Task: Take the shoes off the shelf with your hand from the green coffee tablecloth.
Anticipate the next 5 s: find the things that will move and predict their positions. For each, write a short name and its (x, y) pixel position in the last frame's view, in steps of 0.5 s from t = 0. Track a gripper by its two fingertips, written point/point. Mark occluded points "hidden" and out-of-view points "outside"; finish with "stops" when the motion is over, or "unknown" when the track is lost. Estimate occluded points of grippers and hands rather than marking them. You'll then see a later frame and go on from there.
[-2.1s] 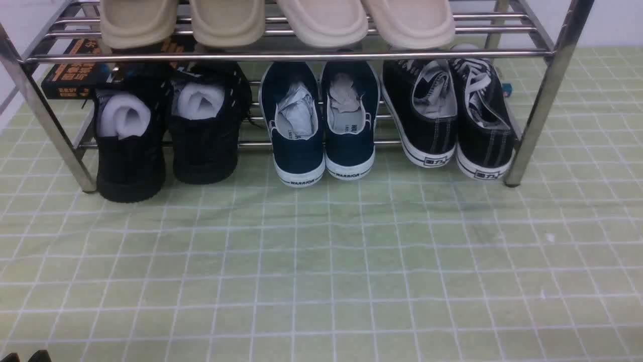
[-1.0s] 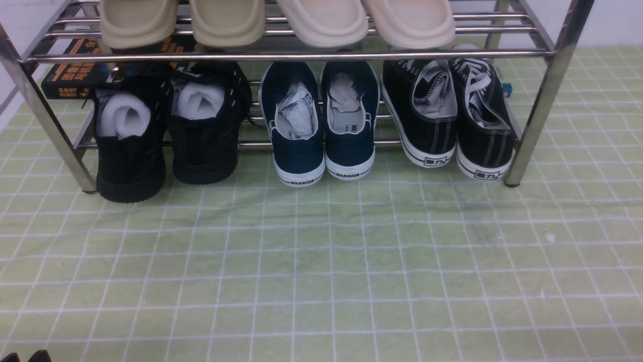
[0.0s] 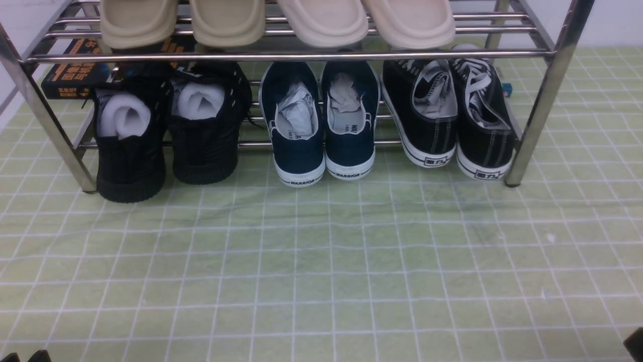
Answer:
black canvas sneaker with white laces: (420, 109) (420, 109) (420, 109) (420, 109) (420, 110) (420, 111) (436, 120) (456, 131) (483, 143) (505, 174) (500, 256)
robot's right gripper: (638, 345)/outside outside (496, 179)/(501, 177) (404, 132)/(432, 116) (401, 126)/(430, 109) (413, 126)/(420, 121) (437, 119)/(439, 118) (458, 119)/(459, 118) (510, 129)/(511, 128) (510, 155)/(512, 154) (513, 273)/(515, 271)

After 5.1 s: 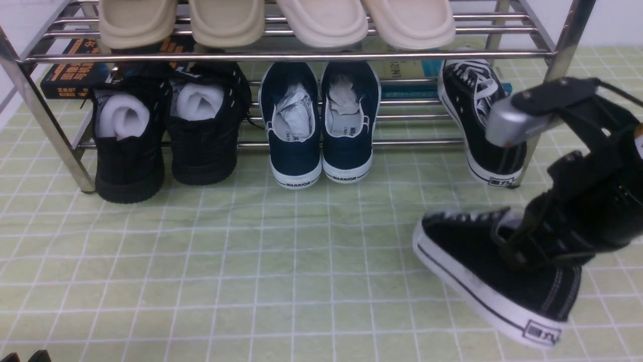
black canvas sneaker with white laces: (499, 273) (461, 276) (423, 276) (390, 265) (377, 283) (370, 285) stops
robot's right gripper: (509, 259)/(511, 257) (460, 273)/(462, 271) (409, 269)/(412, 267) (385, 263)/(388, 261) (358, 298)/(361, 296) (338, 339)/(363, 326) (378, 238)/(401, 218) (567, 220)/(567, 220) (502, 205)/(514, 202) (490, 140)/(525, 134) (464, 129)/(492, 119)

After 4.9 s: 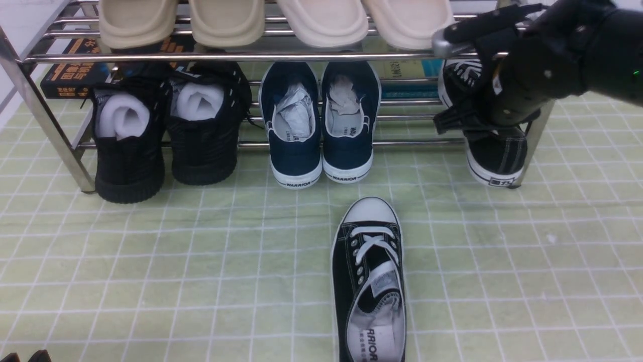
black canvas sneaker with white laces: (482, 120) (482, 120) (519, 143) (511, 238) (478, 260) (460, 273) (450, 278) stops
robot's right gripper: (465, 127)/(493, 117) (468, 136)/(479, 132) (505, 148)/(507, 147) (498, 240)/(501, 239) (457, 265)/(460, 264) (434, 291)/(439, 290) (422, 312)/(448, 300) (533, 205)/(533, 205) (637, 272)/(637, 272) (612, 269)/(613, 268) (611, 269)/(613, 268)

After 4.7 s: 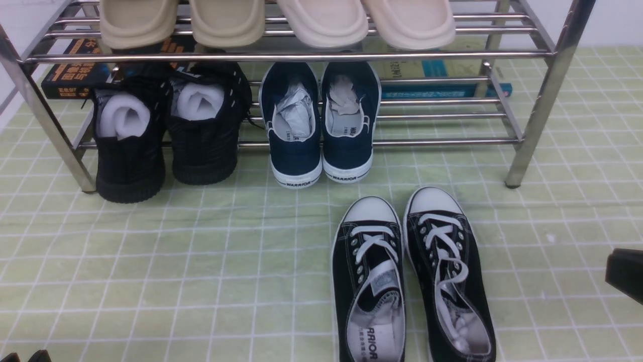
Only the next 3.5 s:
robot's right gripper: (611, 269)/(613, 268) (611, 270)/(613, 269) outside outside outside stops

